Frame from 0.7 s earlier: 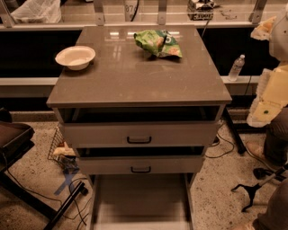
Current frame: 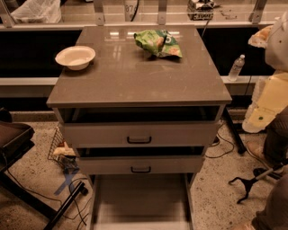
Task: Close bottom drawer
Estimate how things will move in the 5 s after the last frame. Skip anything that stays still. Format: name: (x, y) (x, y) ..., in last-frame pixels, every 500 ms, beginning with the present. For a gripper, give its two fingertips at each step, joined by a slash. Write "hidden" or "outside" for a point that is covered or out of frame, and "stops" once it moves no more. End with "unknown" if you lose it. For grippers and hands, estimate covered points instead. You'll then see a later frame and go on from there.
robot gripper: (249, 42)/(248, 130) (238, 80)/(233, 160) (229, 105)/(220, 180) (221, 125)/(208, 195) (213, 145)/(196, 210) (211, 157)/(197, 211) (208, 170)/(197, 212) (205, 188)/(198, 216) outside outside outside

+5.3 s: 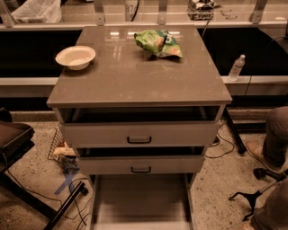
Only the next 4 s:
grey bottom drawer with black handle: (141, 208) (141, 208) (141, 208) (141, 208) (141, 208) (141, 205) (141, 203) (141, 200) (141, 199)
robot gripper: outside outside outside outside outside (166, 228)/(166, 228) (159, 226)/(158, 228) (156, 222)/(156, 227) (151, 217)/(151, 223)

